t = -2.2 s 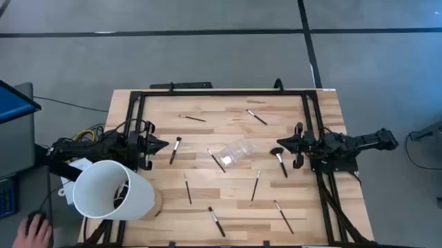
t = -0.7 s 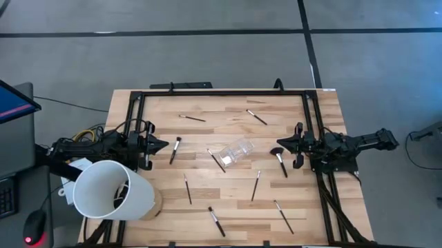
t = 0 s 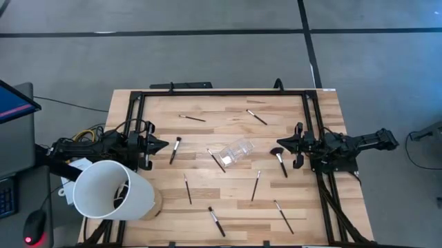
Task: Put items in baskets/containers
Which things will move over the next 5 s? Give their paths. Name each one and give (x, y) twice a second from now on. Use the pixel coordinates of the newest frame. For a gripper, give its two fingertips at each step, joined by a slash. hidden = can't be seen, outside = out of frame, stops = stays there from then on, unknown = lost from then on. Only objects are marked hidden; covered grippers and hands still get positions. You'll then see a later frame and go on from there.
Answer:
robot's left gripper: (169, 144)/(169, 144) (168, 143)/(168, 143) (167, 142)/(167, 142) (171, 141)/(171, 141) (175, 126)/(175, 127) (178, 120)/(179, 122) stops
robot's right gripper: (276, 141)/(276, 141) (277, 140)/(277, 140) (277, 140)/(277, 140) (277, 136)/(277, 136) (277, 129)/(278, 127) (276, 136)/(277, 134) (277, 154)/(282, 149) (281, 161)/(286, 156) stops

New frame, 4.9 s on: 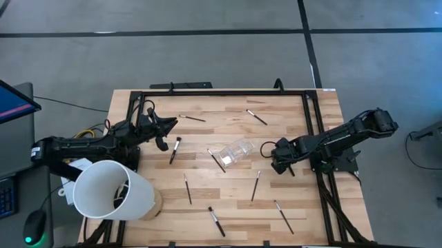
fan makeup brush: (283, 161) (285, 161) (283, 158) (274, 155) (256, 150) (238, 146) (230, 145) (228, 145) (227, 145) stops
robot's right gripper: (283, 161)/(287, 158) (284, 160)/(286, 158) (281, 156)/(283, 154) (269, 147)/(271, 145) (254, 144)/(256, 141) (237, 147)/(237, 144) (229, 148)/(229, 145) (227, 148)/(228, 146) (226, 148)/(226, 145) stops

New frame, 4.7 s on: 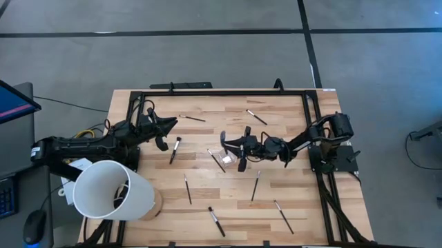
fan makeup brush: (224, 143) (225, 143) (226, 142) (233, 140) (227, 144) (224, 146) (224, 147) (223, 148) (222, 150) (219, 152) (219, 153)
robot's left gripper: (177, 118)/(178, 120) (177, 118)/(178, 120) (177, 118)/(178, 120) (177, 118)/(178, 121) (177, 118)/(178, 120) (177, 118)/(178, 121) (177, 118)/(178, 121) (177, 118)/(178, 121) (177, 119)/(178, 121) (178, 120)/(179, 122) (185, 119)/(187, 121)
robot's right gripper: (223, 146)/(224, 143) (223, 146)/(224, 144) (226, 144)/(227, 141) (232, 143)/(233, 141) (227, 148)/(228, 145) (223, 151)/(223, 148) (223, 150)/(224, 148) (223, 151)/(224, 148) (224, 151)/(225, 147) (229, 148)/(230, 144) (242, 133)/(244, 129)

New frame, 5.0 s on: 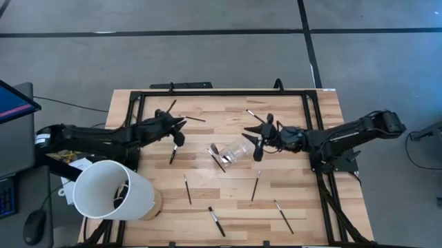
medium makeup brush: (175, 150) (175, 150) (175, 150) (175, 150) (175, 150) (173, 151) (184, 135) (195, 119) (216, 128) (226, 133) (228, 137)
robot's left gripper: (185, 119)/(187, 121) (183, 122)/(186, 124) (175, 135)/(177, 136) (177, 142)/(180, 143) (173, 143)/(180, 146) (171, 146)/(174, 148) (177, 143)/(178, 144) (200, 116)/(201, 117) (221, 124)/(221, 125) (229, 131)/(229, 133) (229, 137)/(229, 139)
robot's right gripper: (242, 133)/(244, 129) (251, 120)/(253, 116) (252, 121)/(254, 116) (254, 116)/(256, 112) (255, 117)/(257, 112) (255, 117)/(257, 113) (255, 118)/(257, 114) (244, 129)/(245, 124) (231, 138)/(231, 131) (227, 142)/(226, 133) (227, 141)/(226, 134)

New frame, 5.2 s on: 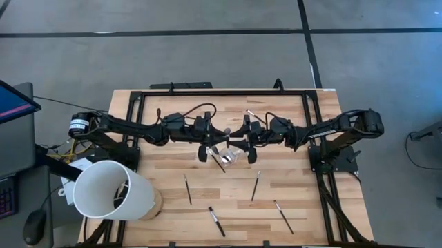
medium makeup brush: (228, 138) (228, 138) (229, 138) (228, 138) (229, 130) (237, 139) (234, 143) (233, 144) stops
robot's left gripper: (229, 137)/(229, 139) (230, 138)/(229, 140) (230, 138)/(230, 140) (230, 137)/(230, 141) (221, 132)/(221, 140) (207, 125)/(208, 132) stops
robot's right gripper: (227, 140)/(226, 135) (227, 141)/(226, 135) (227, 140)/(226, 136) (226, 138)/(226, 137) (228, 133)/(229, 132) (235, 140)/(235, 139) (233, 144)/(233, 143) (232, 146)/(233, 144) (232, 147)/(232, 145) (232, 147)/(233, 143) (234, 141)/(236, 136)

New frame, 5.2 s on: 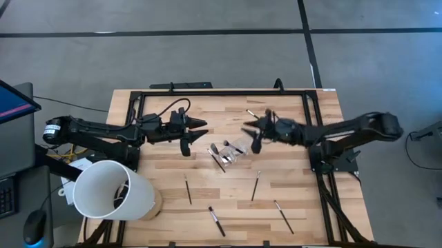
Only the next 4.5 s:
thin makeup brush: (257, 117) (257, 117) (257, 117) (257, 117) (257, 117) (257, 117) (260, 117) (255, 123) (244, 134) (231, 145)
robot's right gripper: (242, 127)/(244, 123) (252, 112)/(255, 108) (255, 114)/(256, 110) (252, 116)/(253, 112) (250, 117)/(252, 113) (251, 118)/(253, 115) (256, 119)/(257, 118) (255, 111)/(255, 111) (239, 125)/(239, 124) (229, 142)/(229, 141)

